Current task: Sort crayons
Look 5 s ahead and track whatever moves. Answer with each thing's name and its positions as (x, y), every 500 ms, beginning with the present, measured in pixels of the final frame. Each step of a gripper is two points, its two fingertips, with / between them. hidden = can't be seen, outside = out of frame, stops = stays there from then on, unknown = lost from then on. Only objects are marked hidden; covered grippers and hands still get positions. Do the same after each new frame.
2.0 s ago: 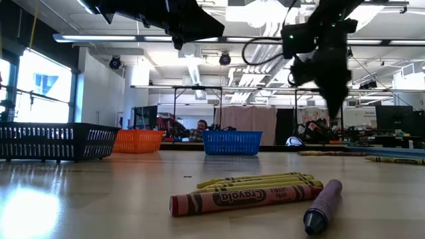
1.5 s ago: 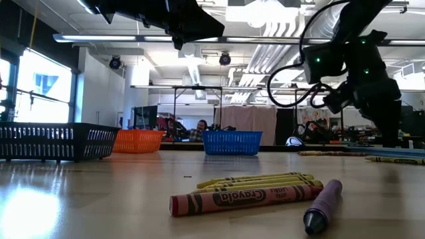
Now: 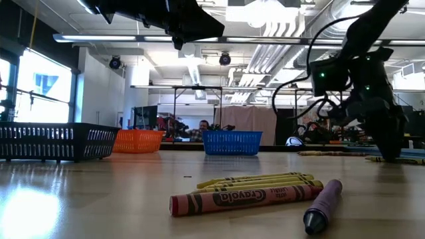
yellow crayon: (396, 160) (394, 160) (329, 122) (260, 40) (256, 29) (250, 25) (234, 25) (229, 20) (228, 20) (185, 55) (153, 100)
robot's left gripper: (224, 33)/(225, 30) (224, 33)/(225, 30) (224, 33)/(225, 30) (238, 22)/(240, 19) (237, 28)/(240, 24) (234, 33)/(241, 26) (236, 30)/(242, 23) (236, 29)/(240, 25) (239, 26)/(239, 26) (199, 62)/(200, 62) (148, 103)/(149, 103)
robot's right gripper: (395, 166)/(399, 166) (385, 163)/(385, 163) (323, 118)/(323, 118) (256, 36)/(257, 36) (253, 26)/(253, 26) (248, 21)/(248, 22) (232, 21)/(232, 22) (226, 14)/(226, 15) (226, 14)/(226, 16) (248, 31)/(249, 39) (269, 60)/(270, 67)

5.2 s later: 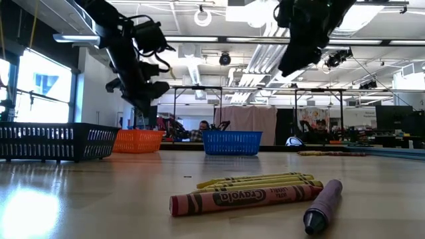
pink crayon: (349, 154) (349, 154) (349, 154) (349, 154) (349, 154) (350, 154) (355, 155) (360, 154) (368, 153) stops
robot's left gripper: (147, 112)/(149, 113) (171, 111)/(175, 109) (217, 48)/(216, 41) (219, 43)/(219, 36) (221, 44)/(221, 37) (221, 44)/(221, 38) (221, 44)/(221, 38) (222, 43)/(222, 37) (224, 40)/(224, 34) (231, 13)/(232, 8) (230, 20)/(230, 15)
robot's right gripper: (282, 72)/(284, 78) (312, 101)/(316, 101) (328, 126)/(332, 125) (344, 139)/(348, 138) (341, 151)/(345, 150) (342, 154)/(345, 154) (349, 153)/(350, 153) (309, 129)/(309, 129) (314, 123)/(314, 123) (334, 139)/(334, 140) (323, 139)/(318, 137)

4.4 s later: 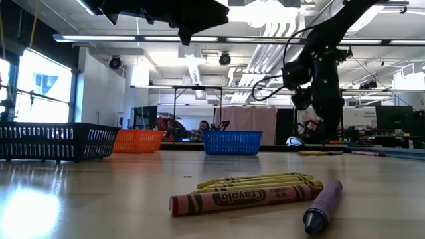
yellow crayon: (321, 153) (321, 153) (322, 153) (322, 153) (314, 150) (305, 146) (271, 106) (248, 52) (246, 46) (241, 39) (231, 31)
purple crayon: (331, 153) (332, 153) (333, 153) (334, 153) (357, 154) (381, 156) stops
robot's left gripper: (230, 19)/(231, 13) (230, 18)/(231, 13) (227, 31)/(228, 27) (226, 33)/(227, 30) (226, 33)/(227, 29) (226, 34)/(227, 31) (211, 59)/(213, 59) (232, 48)/(234, 47) (232, 55)/(236, 52) (238, 46)/(244, 41) (239, 30)/(245, 24)
robot's right gripper: (332, 139)/(332, 139) (328, 139)/(322, 138) (320, 140)/(314, 138) (328, 157)/(321, 155) (326, 158)/(324, 157) (316, 155)/(315, 155) (259, 89)/(259, 89) (238, 29)/(238, 29) (239, 30)/(239, 30) (234, 20)/(234, 20) (231, 4)/(231, 4)

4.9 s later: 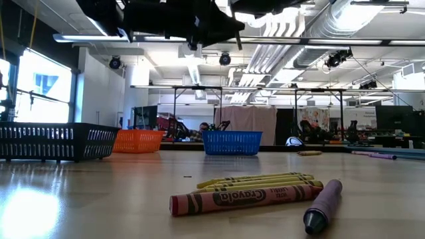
yellow crayon: (236, 27) (210, 47) (184, 68) (136, 99) (127, 115) hidden hidden hidden hidden hidden hidden
robot's left gripper: (239, 33)/(245, 27) (242, 26)/(242, 26) (199, 64)/(199, 64) (132, 104)/(132, 104) (130, 113)/(132, 113) (149, 111)/(154, 111) (216, 32)/(216, 26) outside stops
robot's right gripper: (232, 8)/(232, 8) (229, 10)/(229, 10) (250, 44)/(248, 46) (265, 61)/(264, 63) (265, 60)/(264, 63) (291, 82)/(290, 84) (316, 122)/(313, 120) (311, 142)/(305, 139) (307, 152)/(302, 150) (308, 154)/(303, 152) (304, 153)/(301, 152)

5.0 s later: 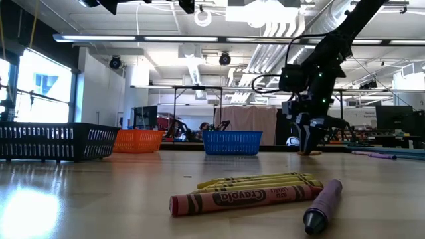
yellow crayon: (310, 153) (310, 153) (310, 153) (310, 153) (310, 153) (311, 153) (313, 154) (319, 154) (322, 154) (323, 155) (322, 151)
robot's right gripper: (304, 153)/(301, 152) (303, 153)/(300, 152) (307, 162)/(303, 161) (297, 153)/(295, 152) (296, 147)/(295, 147) (306, 156)/(300, 155) (309, 159)/(305, 159) (309, 159)/(308, 159) (318, 159)/(316, 160) (323, 159)/(322, 160) (322, 159)/(322, 159)

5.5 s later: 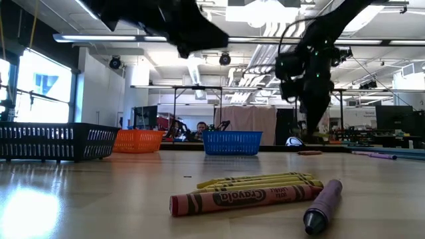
yellow crayon: (312, 133) (280, 75) (268, 35) (252, 22) (244, 21) (242, 20) (223, 38) (153, 97) (134, 127) hidden hidden
robot's left gripper: (230, 45)/(230, 41) (254, 42)/(256, 38) (251, 44)/(256, 38) (254, 32)/(261, 23) (255, 34)/(262, 25) (258, 31)/(259, 30) (242, 53)/(242, 53) (148, 109)/(148, 109) (134, 119)/(138, 120) (186, 79)/(188, 70) (18, 64)/(26, 47)
robot's right gripper: (309, 132)/(309, 132) (275, 71)/(275, 71) (263, 29)/(263, 30) (248, 20)/(248, 20) (239, 18)/(239, 18) (238, 15)/(238, 16) (256, 25)/(253, 30) (295, 48)/(293, 54) (298, 51)/(296, 57) (323, 68)/(319, 73) (344, 104)/(337, 106)

